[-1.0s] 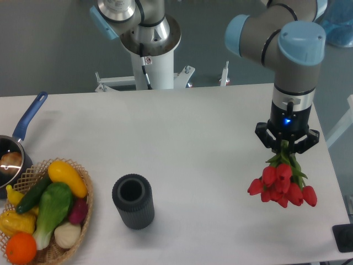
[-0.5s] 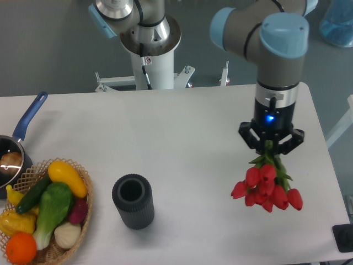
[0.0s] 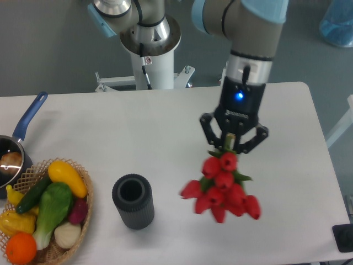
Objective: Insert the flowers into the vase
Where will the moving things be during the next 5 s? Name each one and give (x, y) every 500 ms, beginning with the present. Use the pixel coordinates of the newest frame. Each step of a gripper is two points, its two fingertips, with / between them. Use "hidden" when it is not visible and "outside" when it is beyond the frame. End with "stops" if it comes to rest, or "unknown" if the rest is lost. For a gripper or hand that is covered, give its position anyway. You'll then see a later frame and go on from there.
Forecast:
red tulip bouquet: (222, 183) (162, 163) (129, 145) (116, 152) (102, 166) (99, 178) (101, 191) (114, 200) (123, 199) (126, 195) (124, 183)
gripper: (221, 166)/(221, 166) (161, 153)/(161, 153) (139, 147)/(139, 147) (126, 154)/(126, 154) (110, 169)/(110, 169) (109, 179)/(109, 179) (112, 188)/(112, 188) (120, 196)/(120, 196) (128, 197)/(128, 197) (152, 208)/(133, 178) (170, 200)/(147, 170)

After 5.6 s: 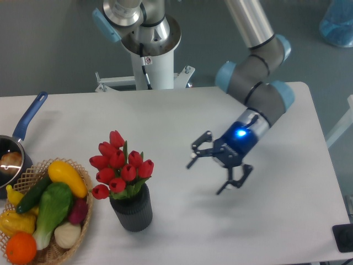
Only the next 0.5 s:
gripper: (217, 192)/(190, 168) (272, 185)/(241, 168)

